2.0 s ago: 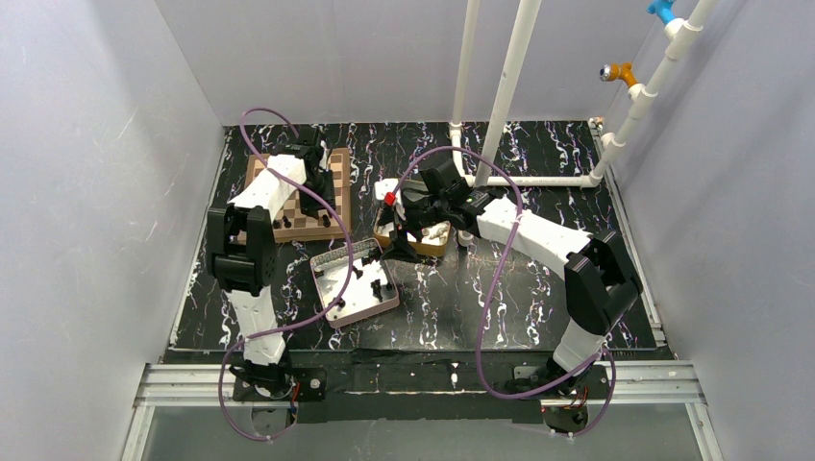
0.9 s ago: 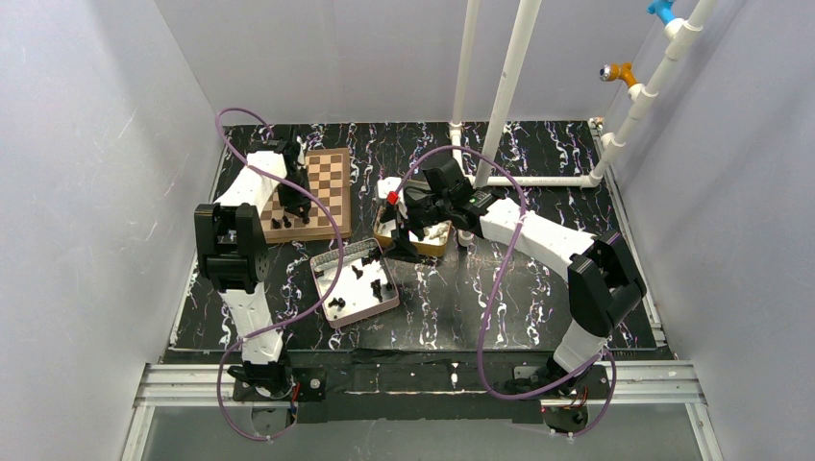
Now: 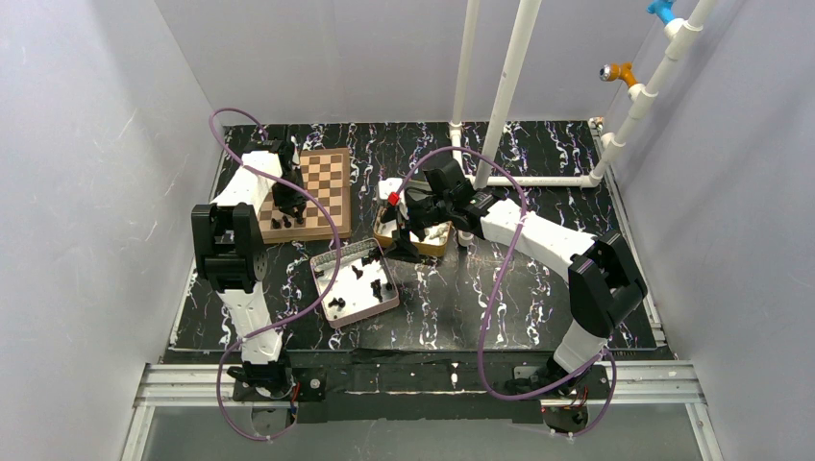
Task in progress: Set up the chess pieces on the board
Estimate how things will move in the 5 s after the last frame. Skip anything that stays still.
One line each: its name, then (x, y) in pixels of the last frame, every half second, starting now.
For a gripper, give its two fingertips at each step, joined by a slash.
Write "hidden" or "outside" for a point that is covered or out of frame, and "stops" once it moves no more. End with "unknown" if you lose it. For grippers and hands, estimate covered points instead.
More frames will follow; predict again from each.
robot's left gripper: (297, 215)/(300, 215) (297, 215)/(300, 215) (296, 215)/(298, 215) (296, 218)/(299, 217) (294, 209)/(303, 207) (299, 197)/(317, 193) (343, 272)/(358, 270) (341, 297)/(351, 298) (340, 301)/(348, 302) stops
robot's right gripper: (383, 254)/(381, 221) (383, 253)/(382, 220) (383, 253)/(382, 220) (383, 253)/(382, 220) (384, 253)/(382, 220) (385, 259)/(379, 224) (387, 266)/(380, 231) stops

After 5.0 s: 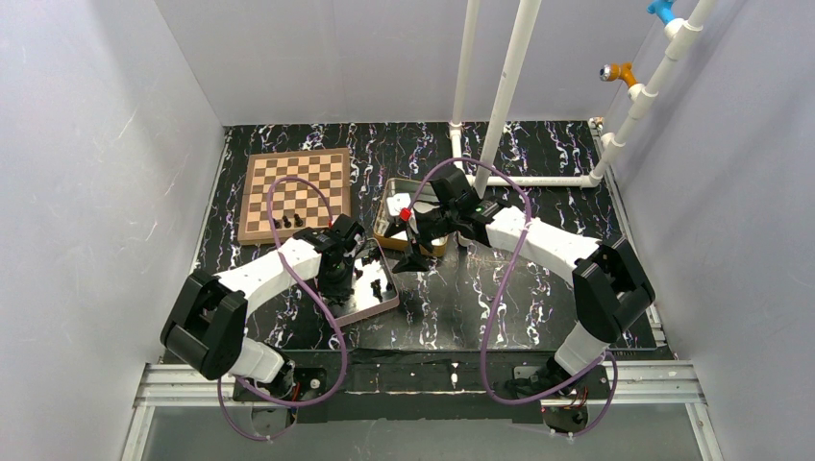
black chess pawn: (341, 302) (344, 292) (341, 265) (326, 219) (336, 210) (335, 216) stops
robot's left gripper: (341, 301)/(344, 301) (346, 296)/(348, 296) (348, 257)/(350, 258) (336, 211)/(338, 211) (334, 209)/(336, 209) (334, 216)/(336, 216) (335, 216)/(336, 216) (334, 217)/(337, 217) (332, 214)/(338, 214) (322, 205)/(340, 204) (301, 207)/(334, 204)

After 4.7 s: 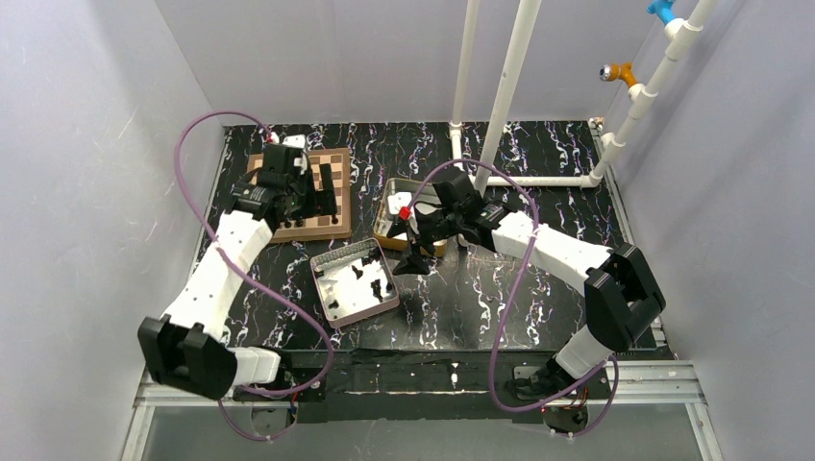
black chess piece: (358, 271) hidden hidden hidden hidden hidden hidden (356, 266) (355, 253) (349, 244) (350, 245)
robot's left gripper: (298, 210)/(333, 206) (279, 237)/(318, 228) (265, 268)/(304, 256) (263, 276)/(301, 263) (261, 278)/(300, 266) (262, 278)/(300, 266) (266, 279)/(303, 266) (293, 266)/(320, 248) (332, 251)/(342, 235) (347, 248)/(352, 238) (353, 245)/(354, 242)
robot's right gripper: (391, 273)/(387, 237) (373, 283)/(377, 250) (352, 278)/(365, 262) (354, 278)/(368, 267) (352, 272)/(364, 263) (354, 274)/(364, 264) (358, 274)/(362, 268) (358, 252)/(361, 246) (357, 251)/(358, 243) stops

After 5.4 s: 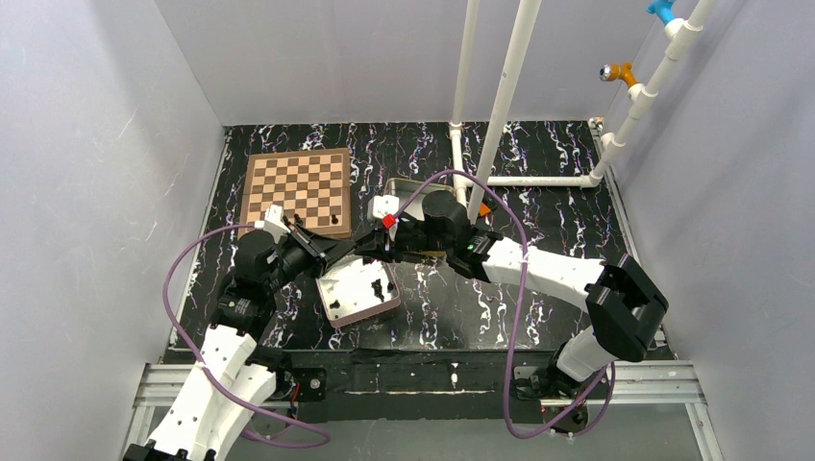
black chess piece: (350, 245) (346, 247) (335, 235) (322, 222) (319, 211) (317, 212) (314, 218) stops
robot's left gripper: (355, 245)/(355, 244) (340, 243)/(341, 243) (323, 226)/(323, 226) (313, 211)/(313, 211) (313, 199)/(313, 199) (309, 205)/(309, 205) (310, 211)/(311, 211) stops
robot's right gripper: (354, 250)/(355, 242) (354, 268)/(359, 228) (367, 283)/(366, 243) stops

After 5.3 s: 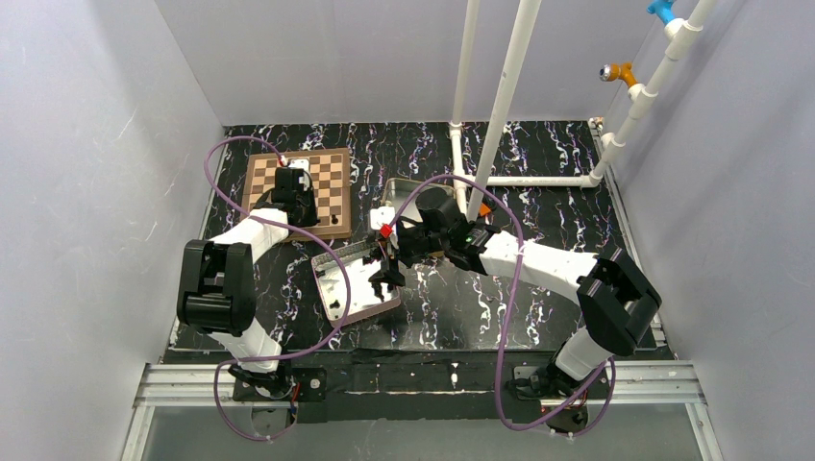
robot's left gripper: (310, 217)/(312, 217) (310, 218)/(312, 218) (309, 219)/(311, 219) (308, 220)/(312, 220) (308, 220)/(312, 220) (309, 220)/(313, 220) (309, 220)/(313, 220) (309, 220)/(313, 220) (307, 215)/(314, 215) (294, 205)/(315, 203) (288, 247)/(323, 239)

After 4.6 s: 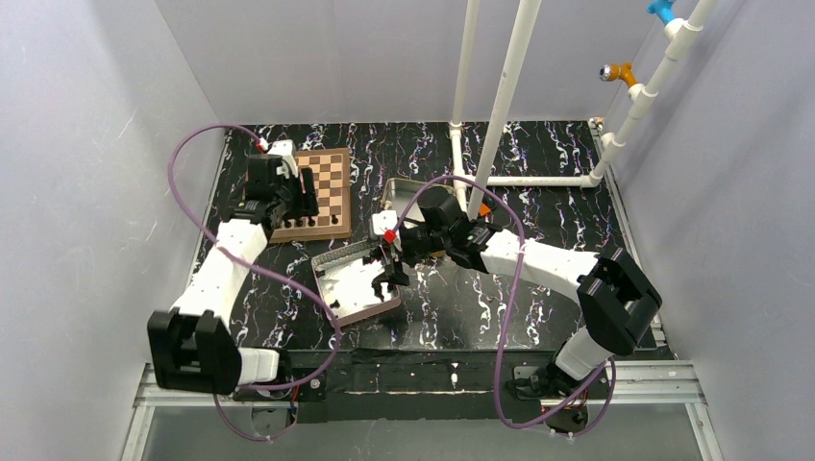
black chess piece: (334, 304) (334, 304) (334, 304) (334, 304) (334, 304) (334, 299) (334, 258) (342, 239) stops
robot's left gripper: (293, 205)/(316, 203) (289, 250)/(323, 241) (280, 296)/(312, 280) (277, 293)/(310, 278) (278, 292)/(311, 277) (284, 288)/(315, 272) (306, 266)/(326, 247) (328, 236)/(334, 219) (335, 235)/(338, 226) (338, 237)/(340, 232) (340, 241)/(341, 237)
robot's right gripper: (372, 280)/(368, 242) (370, 285)/(357, 255) (349, 302)/(340, 285) (343, 310)/(334, 296) (337, 305)/(333, 298) (337, 298)/(335, 292) (336, 250)/(335, 243) (342, 239)/(342, 233) stops

